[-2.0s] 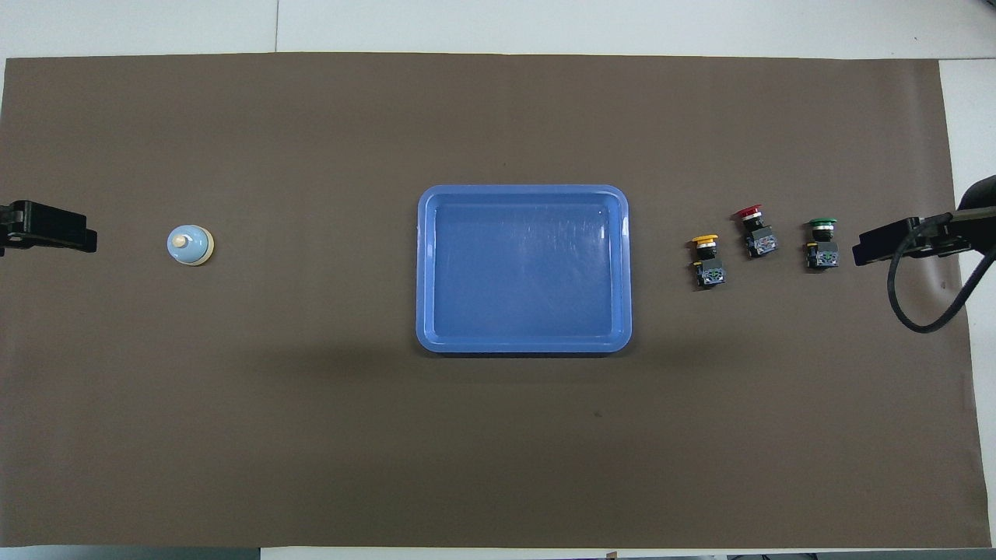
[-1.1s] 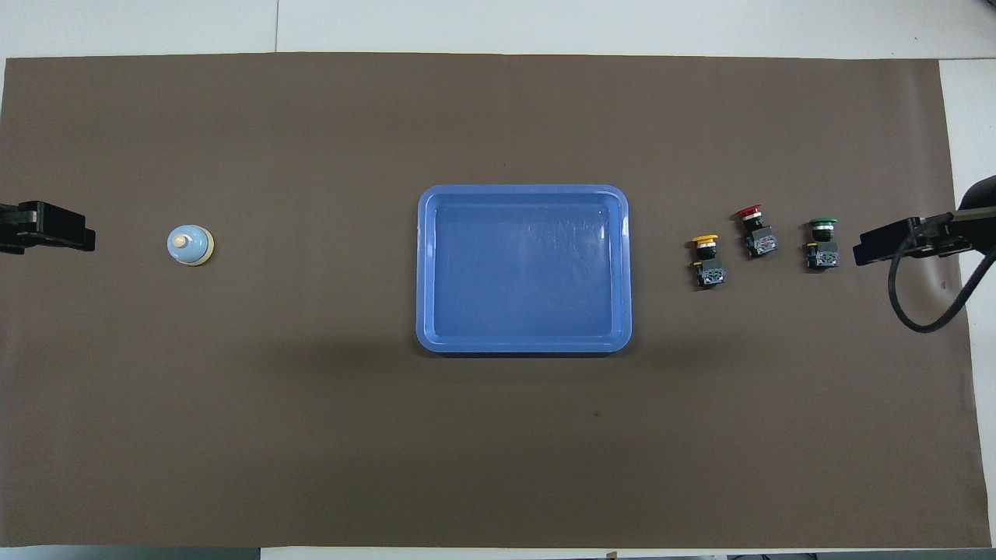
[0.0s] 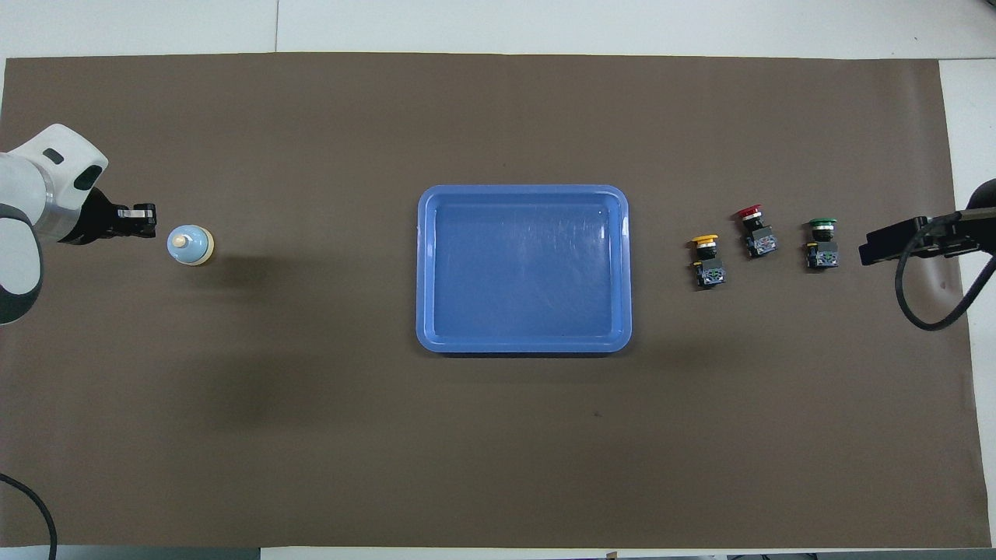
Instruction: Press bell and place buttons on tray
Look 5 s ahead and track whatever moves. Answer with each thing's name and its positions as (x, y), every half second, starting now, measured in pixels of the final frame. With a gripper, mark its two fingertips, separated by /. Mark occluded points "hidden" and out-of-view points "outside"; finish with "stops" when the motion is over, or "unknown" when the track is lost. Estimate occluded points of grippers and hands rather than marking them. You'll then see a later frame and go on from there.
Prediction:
green-capped push button: (822, 244) (822, 244) (822, 244) (822, 244) (822, 244) (822, 244) (822, 244) (823, 243) (826, 241) (820, 236) (775, 201)
robot's left gripper: (139, 227)/(138, 227) (155, 236)/(155, 237) (165, 240)/(165, 240) (133, 226)/(118, 228) (105, 253)/(28, 260) (108, 270)/(28, 278) (92, 258)/(7, 267) (91, 260)/(7, 271) (81, 262)/outside (98, 262)/(9, 268) (95, 262)/(5, 269)
robot's right gripper: (945, 248)/(867, 255) (944, 248)/(867, 255) (943, 249)/(866, 256) (945, 242)/(870, 247) (895, 228)/(832, 230) (876, 253)/(818, 254) (862, 257)/(807, 255) (861, 257)/(808, 255) (842, 252)/(815, 251) (841, 251)/(815, 251) (769, 219)/(740, 216)

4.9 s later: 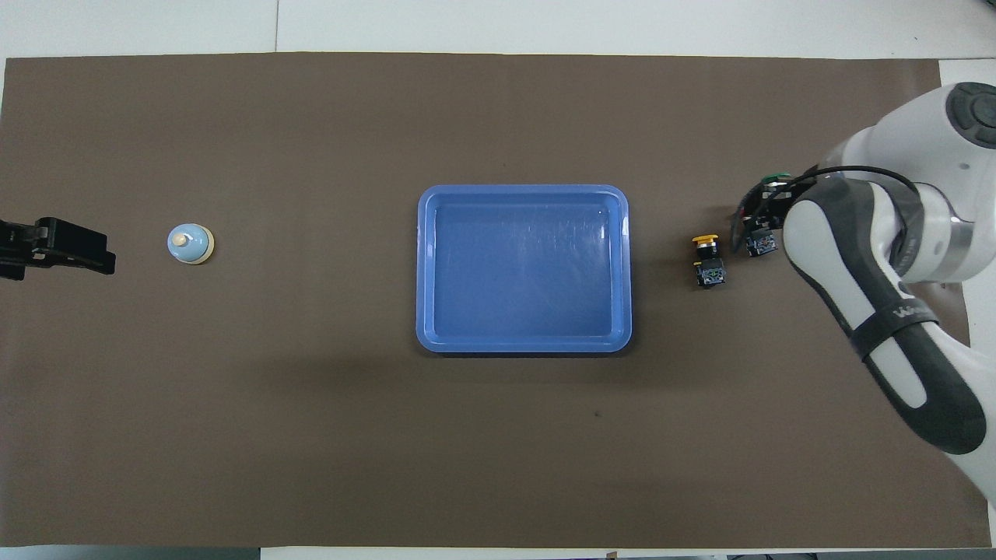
green-capped push button: (775, 201) hidden hidden hidden hidden (598, 268) stops
robot's right gripper: (789, 219)/(761, 217) (621, 259)/(593, 253) (592, 279)/(565, 273) (593, 286)/(567, 281) (607, 283)/(581, 279) (654, 256)/(595, 245) (804, 218)/(744, 221) (795, 227)/(742, 244) (802, 227)/(751, 246) (795, 228)/(746, 248) (778, 237)/(748, 247)

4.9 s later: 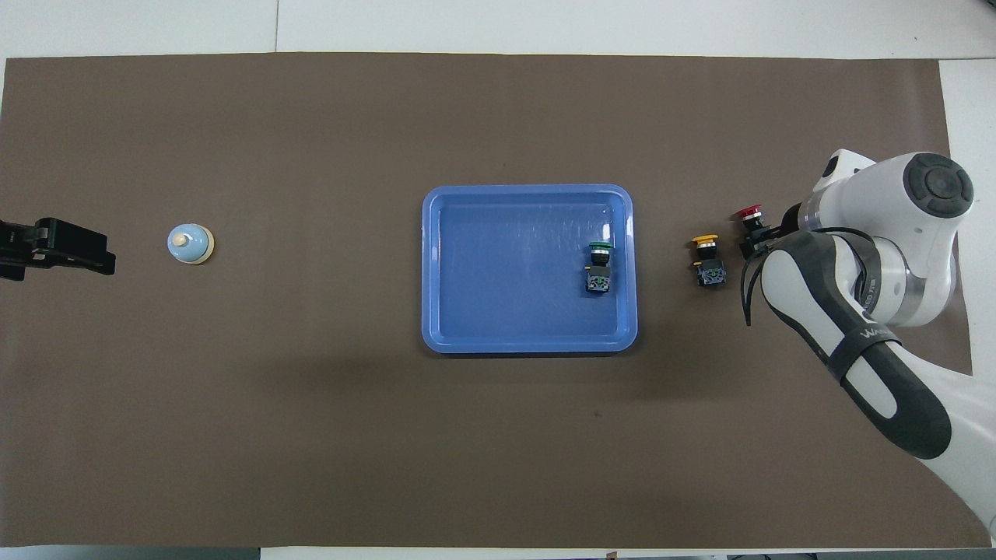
red-capped push button: (756, 232) (754, 220) (646, 220) hidden hidden hidden (545, 268) stops
robot's right gripper: (782, 235)/(747, 248) (772, 230)/(749, 236) (658, 230)/(633, 229) (547, 275)/(522, 271) (555, 278)/(532, 275) (570, 277)/(529, 274) (694, 216)/(635, 223) (749, 231)/(696, 244) (739, 246)/(687, 260) (738, 251)/(687, 265) (737, 256)/(686, 269)

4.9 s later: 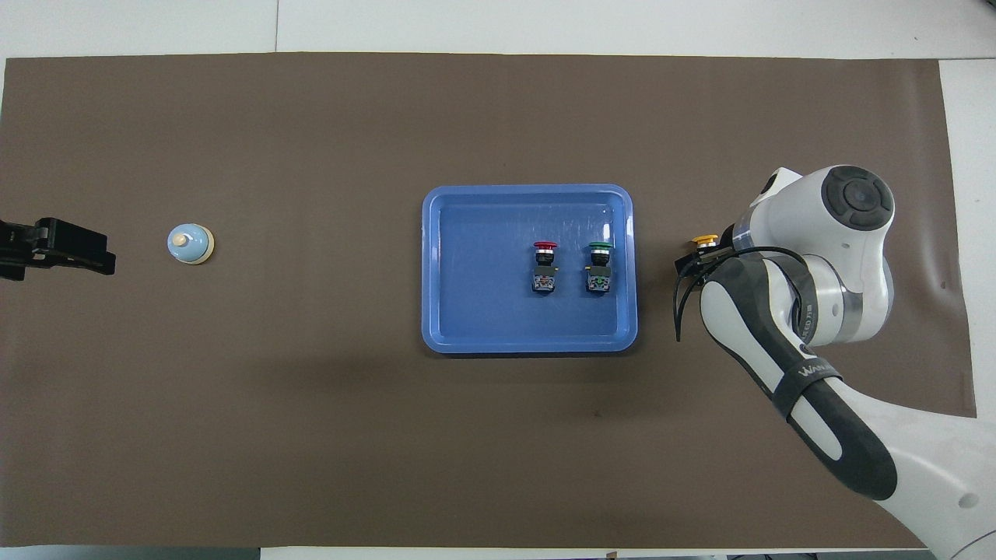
yellow-capped push button: (708, 261) (705, 261) (686, 230) hidden hidden hidden hidden (490, 277) stops
robot's right gripper: (737, 255)/(686, 269) (719, 263)/(697, 268) (713, 239)/(689, 241) (591, 247)/(564, 246) (509, 283)/(485, 281) (504, 283)/(478, 280) (529, 254)/(469, 248) (688, 186)/(615, 187) (835, 210)/(759, 221) (882, 229)/(806, 238) (897, 230)/(821, 239)

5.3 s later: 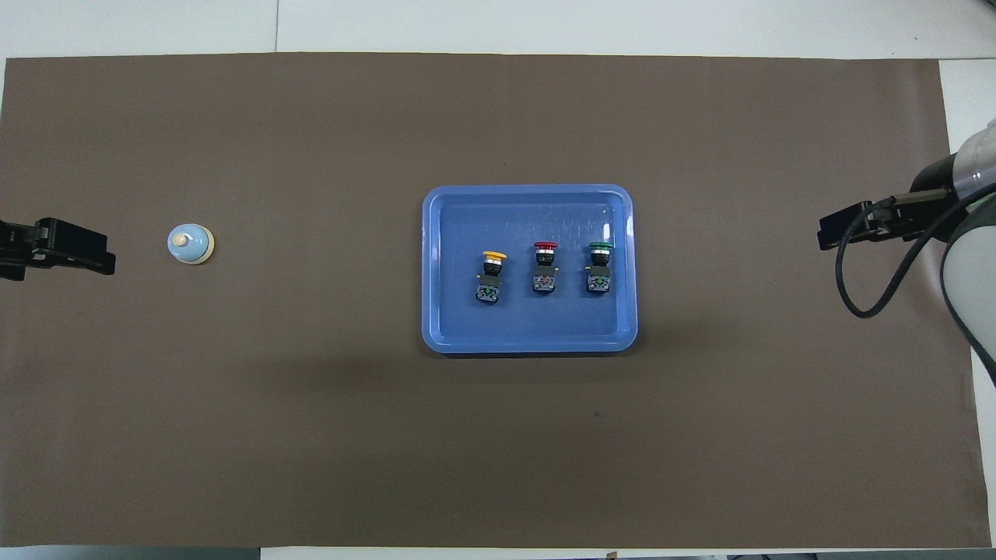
robot's left gripper: (95, 262)/(6, 269) (95, 262)/(6, 269) (95, 262)/(6, 269) (95, 262)/(6, 269) (95, 262)/(6, 269) (95, 271)/(6, 278) (97, 263)/(56, 269) (134, 244)/(133, 244) (157, 238)/(157, 238) (166, 238)/(163, 239) (118, 270)/(50, 277)

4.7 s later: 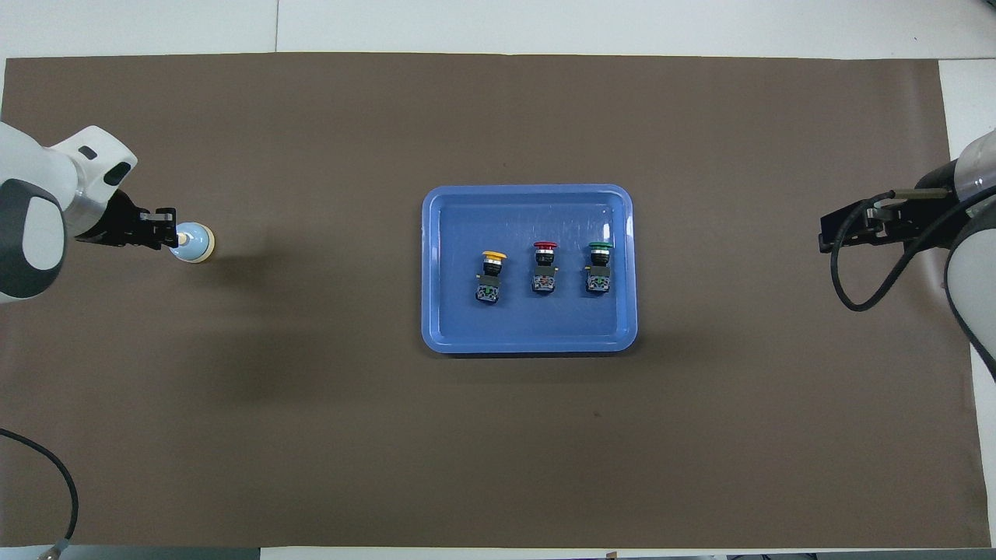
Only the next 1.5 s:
robot's left gripper: (147, 235)/(119, 239) (105, 289)/(22, 296) (120, 288)/(37, 292) (118, 272)/(36, 277)

